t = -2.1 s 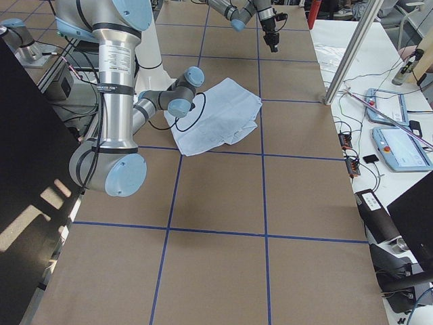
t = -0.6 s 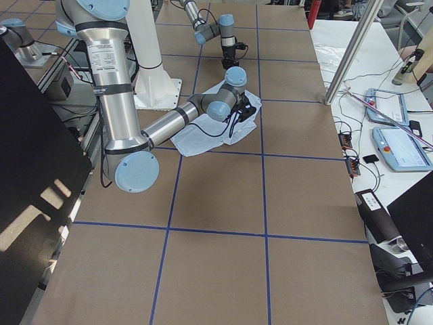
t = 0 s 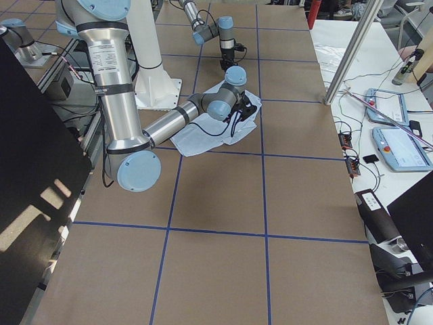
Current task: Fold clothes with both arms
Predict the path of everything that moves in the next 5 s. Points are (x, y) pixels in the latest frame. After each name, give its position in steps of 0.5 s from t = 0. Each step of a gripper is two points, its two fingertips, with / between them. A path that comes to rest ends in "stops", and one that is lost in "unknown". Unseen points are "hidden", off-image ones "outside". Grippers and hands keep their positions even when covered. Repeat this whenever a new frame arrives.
light blue shirt: (214, 117) (214, 117) (220, 114) (226, 111) (232, 107) (237, 104) (242, 101) stops
robot's left gripper: (227, 78)/(232, 80) (227, 79)/(231, 80) (228, 80)/(230, 80) (236, 76)/(236, 76) (266, 71)/(266, 72) (286, 71)/(286, 71) (279, 64)/(282, 65) (272, 58)/(276, 59) stops
robot's right gripper: (241, 111)/(228, 122) (241, 112)/(227, 122) (240, 112)/(227, 123) (240, 111)/(227, 121) (240, 109)/(227, 120) (240, 103)/(228, 115) (232, 96)/(221, 107) (219, 97)/(207, 106) (210, 100)/(197, 108) (207, 104)/(195, 111) (205, 106)/(193, 113)

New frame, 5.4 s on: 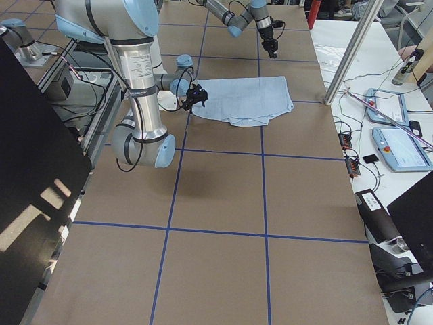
robot's left gripper: (272, 58)/(275, 58) (272, 58)/(275, 58) (272, 58)/(275, 58) (272, 58)/(275, 58) (248, 62)/(252, 62) (215, 74)/(219, 75) (203, 78)/(207, 79) (198, 79)/(203, 81) (196, 80)/(200, 82) (195, 81)/(199, 82) (197, 81)/(197, 81)

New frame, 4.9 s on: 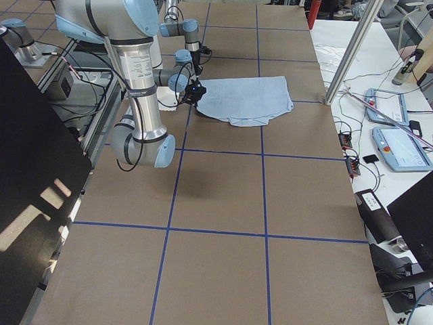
light blue shirt: (244, 100) (246, 99) (249, 99) (253, 99) (256, 99) (260, 100) (264, 100) (266, 100) stops
robot's left gripper: (197, 81)/(197, 81) (197, 75)/(197, 75) (214, 61)/(214, 61) (231, 55)/(231, 55) (242, 59)/(242, 59) (253, 62)/(253, 62) (268, 66)/(268, 66) (279, 70)/(279, 70) (282, 73)/(282, 73) (284, 74)/(284, 74) (285, 75)/(285, 75)
robot's right gripper: (196, 107)/(196, 107) (198, 102)/(198, 102) (213, 92)/(213, 92) (230, 88)/(230, 88) (239, 87)/(238, 87) (252, 87)/(252, 88) (271, 91)/(271, 91) (281, 97)/(281, 97) (283, 102)/(283, 102) (285, 105)/(285, 105) (287, 103)/(284, 106)

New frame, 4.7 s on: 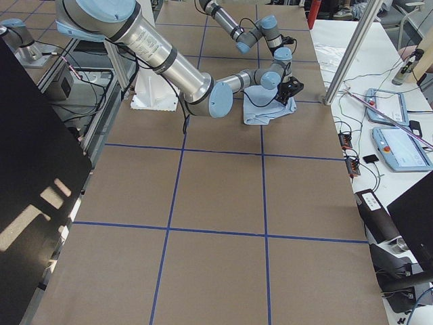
robot's left gripper: (285, 74)/(285, 74) (285, 74)/(287, 74) (286, 66)/(289, 67) (276, 48)/(277, 50) (267, 28)/(266, 31) (259, 12)/(256, 17) outside/(256, 3) outside/(255, 1) outside stops
robot's right gripper: (285, 105)/(285, 105) (290, 102)/(283, 107) (296, 100)/(286, 110) (290, 119)/(282, 131) (279, 143)/(277, 160) (267, 170)/(268, 190) (255, 185)/(256, 206) (253, 181)/(255, 202) (253, 176)/(256, 197) stops

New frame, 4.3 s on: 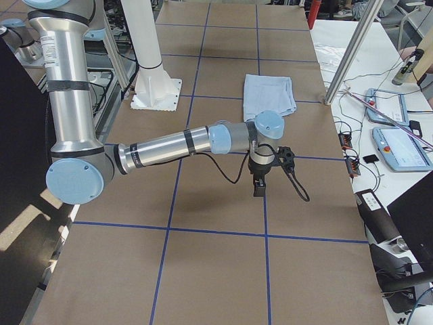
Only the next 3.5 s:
robot's right gripper: (253, 175)/(256, 196) (252, 175)/(254, 195) (250, 177)/(253, 198) (247, 183)/(248, 203) (238, 199)/(236, 221) (235, 210)/(231, 232) (235, 209)/(230, 232) (237, 205)/(233, 228)

